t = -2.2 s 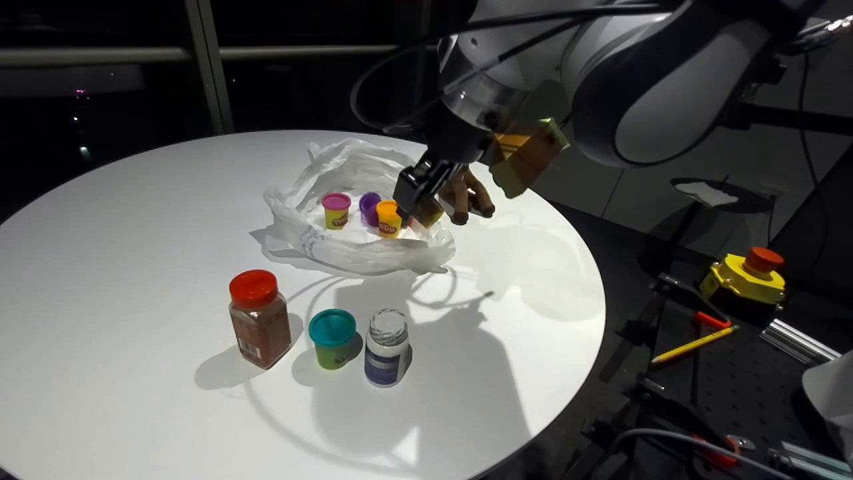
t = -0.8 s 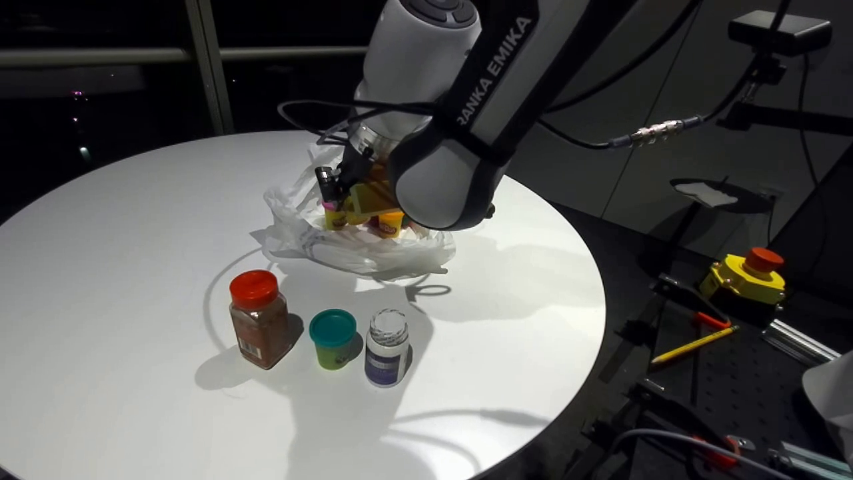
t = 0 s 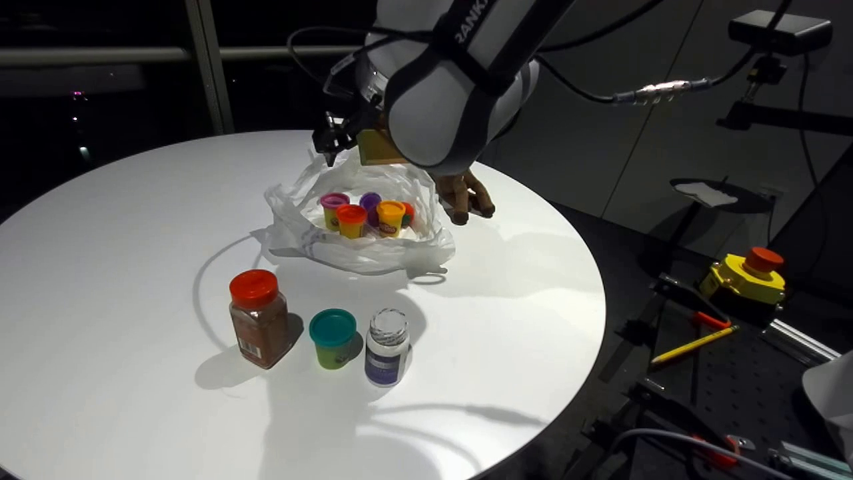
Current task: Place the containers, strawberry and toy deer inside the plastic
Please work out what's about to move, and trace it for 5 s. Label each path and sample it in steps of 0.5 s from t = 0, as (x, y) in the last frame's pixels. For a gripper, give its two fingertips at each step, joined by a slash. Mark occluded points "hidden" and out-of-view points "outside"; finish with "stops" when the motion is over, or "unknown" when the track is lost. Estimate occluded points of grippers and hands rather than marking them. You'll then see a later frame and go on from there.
white bottle with purple label: (386, 348) (386, 348) (386, 348) (386, 348) (386, 348) (386, 348) (385, 342) (381, 322) (381, 243) (392, 184) (403, 162)
gripper: (379, 159)/(330, 162) (415, 163)/(361, 175) (420, 222)/(359, 248) (443, 278)/(389, 320) (434, 292)/(384, 338) (430, 304)/(381, 350) (400, 324)/(357, 360) (389, 312)/(361, 336) (392, 225)/(365, 243) (402, 170)/(376, 178) (417, 145)/(394, 148)

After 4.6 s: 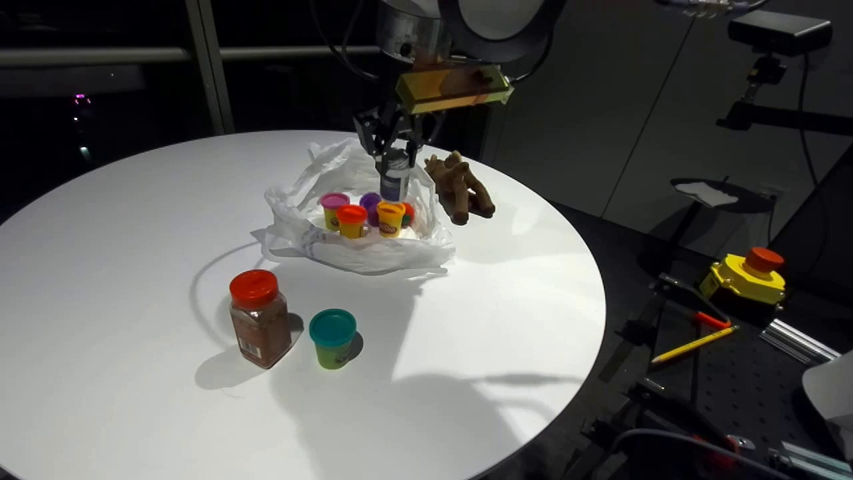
white bottle with purple label: (395, 176) (405, 159) (398, 171) (394, 181) (393, 188) stops
gripper: (406, 164)/(381, 170) (417, 148)/(394, 150) (406, 163)/(384, 164) (407, 179)/(385, 180) (418, 153)/(377, 155) (362, 121)/(311, 124) (290, 193)/(217, 217) (266, 227)/(192, 269) (273, 248)/(205, 295) (275, 256)/(208, 304) (274, 267)/(215, 311)

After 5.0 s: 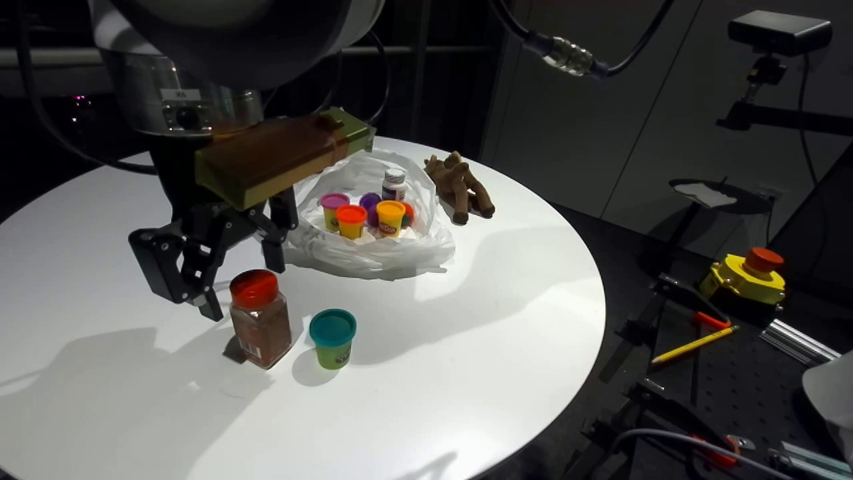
spice jar with red lid: (260, 319) (268, 306) (289, 213) (347, 132) (373, 142) (368, 157) (364, 163) (358, 171) (352, 179) stops
gripper: (274, 267)/(215, 311) (274, 277)/(243, 303) (300, 184)/(271, 200) (367, 93)/(342, 99) (387, 124)/(364, 128) (380, 139)/(357, 142) (378, 147)/(356, 150) (369, 151)/(347, 153) (363, 170)/(341, 173) (367, 146)/(329, 150) (362, 104)/(315, 108)

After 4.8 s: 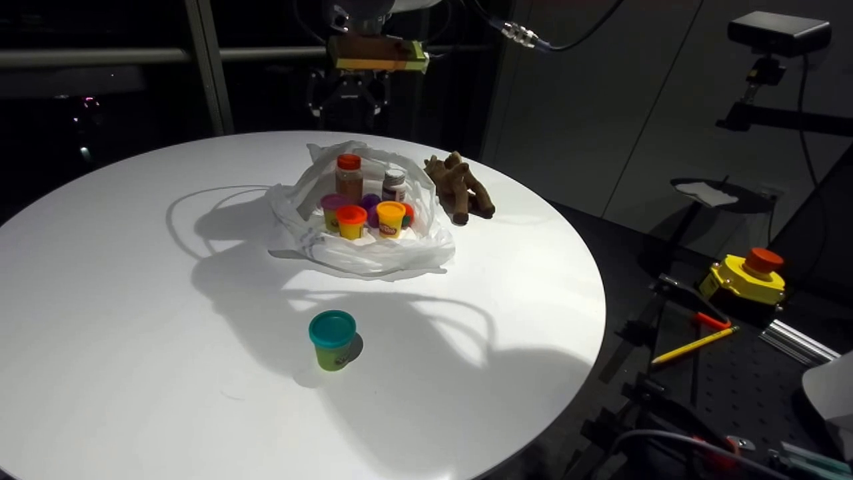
Play-Doh tub with teal lid: (333, 339) (333, 339) (333, 339) (333, 339) (333, 339) (333, 339) (333, 339) (333, 339) (333, 339) (344, 330) (363, 314)
gripper: (368, 123)/(324, 126) (344, 89)/(287, 93) (331, 175)/(259, 200) (351, 241)/(283, 276) (366, 274)/(301, 315) (365, 323)/(298, 378) (362, 316)/(297, 368) (361, 316)/(297, 367) (361, 315)/(297, 365) (371, 305)/(312, 348) (394, 274)/(345, 307)

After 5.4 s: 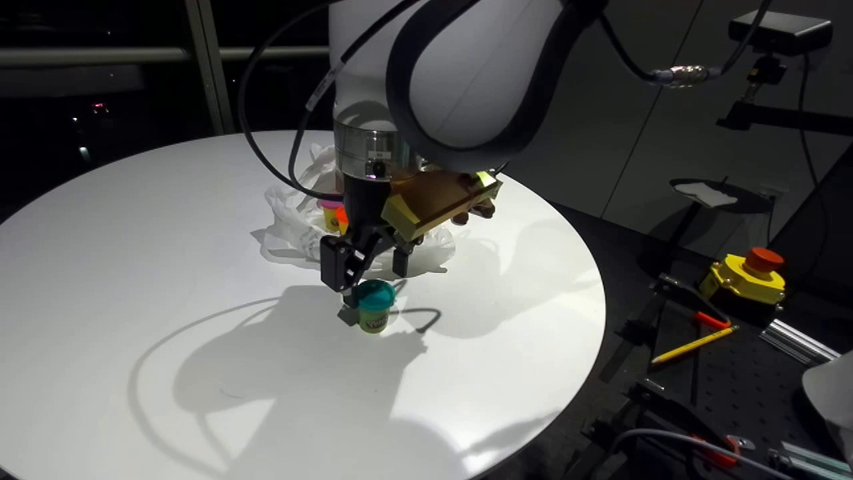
Play-Doh tub with teal lid: (375, 305) (380, 302) (374, 223) (367, 201) (382, 214) (372, 217) (368, 227) stops
gripper: (397, 273)/(352, 303) (389, 291)/(363, 309) (386, 213)/(360, 226) (369, 181)/(342, 191) (391, 204)/(367, 215) (380, 212)/(356, 222) (377, 221)/(353, 230) (383, 205)/(344, 218) (422, 144)/(379, 153) (493, 159)/(456, 172) (497, 163)/(461, 172)

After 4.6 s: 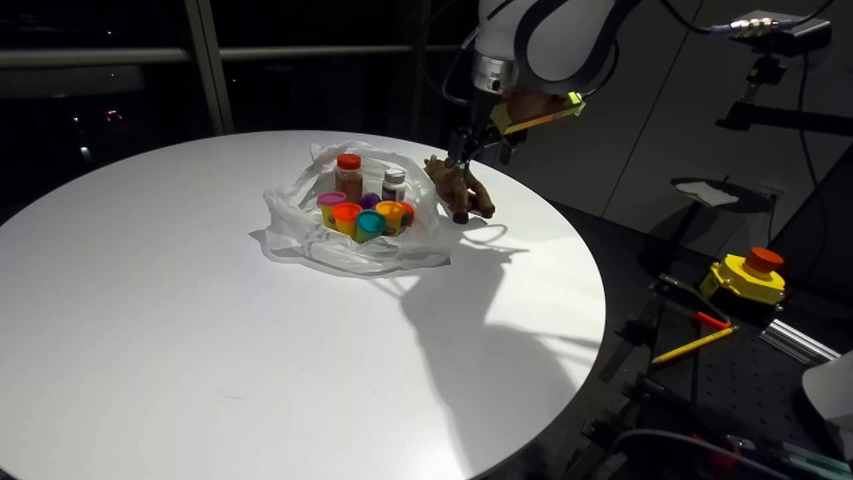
brown toy deer: (458, 187) (458, 187) (458, 187) (468, 173) (478, 158) (486, 144) (464, 149) (441, 153) (420, 158) (413, 164) (414, 176)
gripper: (501, 162)/(464, 176) (494, 165)/(458, 173) (487, 175)/(451, 178) (467, 175)/(449, 176) (462, 184)/(458, 185) (495, 129)/(491, 130) (465, 99)/(461, 100) (426, 130)/(422, 131) (427, 143)/(423, 145) (418, 147)/(414, 150) (426, 148)/(403, 161)

